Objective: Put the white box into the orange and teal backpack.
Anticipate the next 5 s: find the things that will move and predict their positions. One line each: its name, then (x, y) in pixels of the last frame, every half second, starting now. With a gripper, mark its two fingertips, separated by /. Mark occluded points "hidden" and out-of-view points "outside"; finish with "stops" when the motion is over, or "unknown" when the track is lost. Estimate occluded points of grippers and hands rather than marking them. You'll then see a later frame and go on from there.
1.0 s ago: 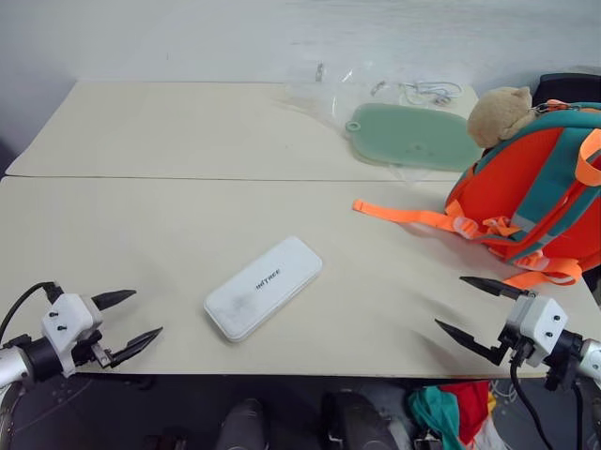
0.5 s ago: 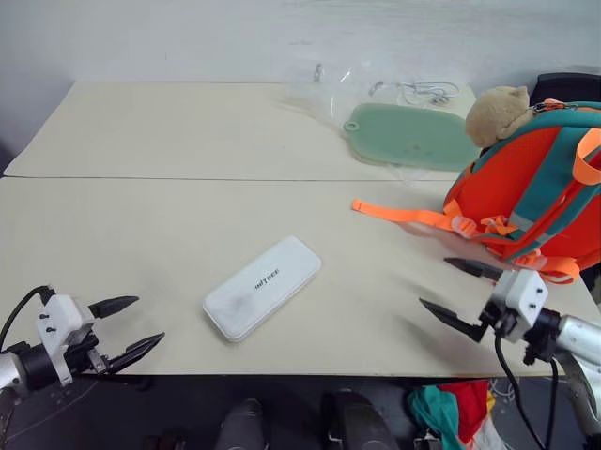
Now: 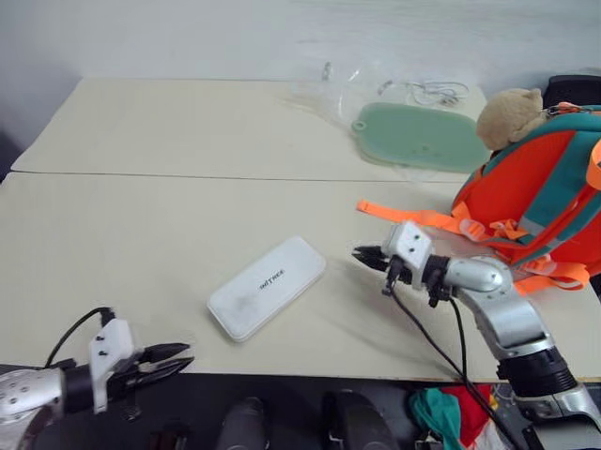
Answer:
white box: (266, 288) (257, 289) (268, 288) (295, 293) (297, 293) (288, 289) (285, 293) (270, 267) (255, 232) (228, 187) (180, 180)
orange and teal backpack: (548, 194) (536, 188) (541, 190) (541, 190) (544, 192) (549, 195) (550, 197) (548, 195) (540, 189) (531, 183) (405, 183)
beige plush keychain: (509, 118) (489, 112) (495, 115) (497, 115) (501, 117) (510, 120) (512, 121) (508, 119) (496, 113) (482, 105) (312, 142)
left gripper: (191, 346)/(195, 357) (207, 321)/(208, 324) (212, 306)/(213, 310) (234, 288)/(234, 292) (215, 282)/(213, 284) (267, 278)/(256, 284) (265, 287)/(256, 293) (247, 274)/(242, 270) (232, 243)/(228, 240) (208, 202)/(203, 202) (168, 193)/(164, 195)
right gripper: (354, 248)/(351, 254) (335, 248)/(333, 251) (329, 270)/(329, 274) (362, 306)/(362, 309) (380, 292)/(380, 295) (350, 288)/(350, 292) (393, 282)/(386, 295) (545, 261)/(502, 279) (546, 204)/(499, 220) (481, 161)/(445, 169) (387, 200)/(359, 212)

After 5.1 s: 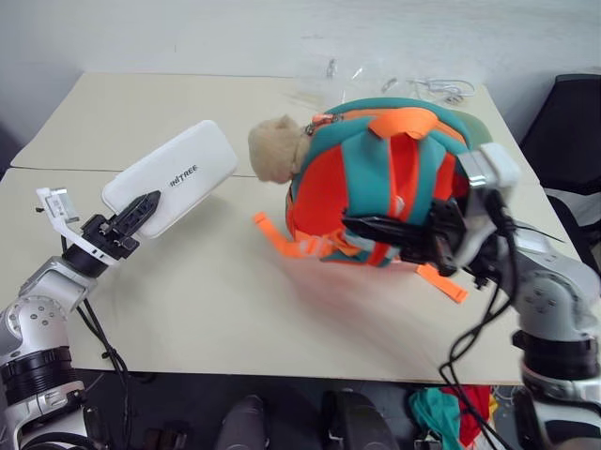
white box: (170, 178) (199, 169) (210, 191) (215, 191) (249, 188) (312, 189) (376, 178) hidden hidden hidden hidden
orange and teal backpack: (380, 183) (374, 197) (378, 195) (379, 197) (388, 202) (403, 204) (408, 205) (404, 205) (408, 204) (402, 201) (398, 197)
beige plush keychain: (278, 150) (274, 175) (307, 203) (315, 206) (306, 201) (326, 209) (325, 205) (314, 204) (327, 199) (318, 191) (283, 196)
left gripper: (160, 191)/(157, 194) (186, 185)/(182, 186) (189, 207)/(185, 202) (190, 207)/(186, 199) (227, 201)/(224, 187) (293, 198)/(292, 178) (352, 189)/(352, 164) (331, 209)/(330, 166) (305, 220)/(306, 171) (297, 199)/(295, 176) (261, 194)/(260, 188)
right gripper: (368, 208)/(342, 220) (368, 234)/(349, 248) (364, 228)/(347, 240) (363, 231)/(346, 243) (367, 238)/(349, 252) (367, 241)/(350, 257) (368, 244)/(350, 260) (368, 243)/(350, 259) (369, 240)/(352, 255) (371, 236)/(354, 250) (374, 230)/(359, 243)

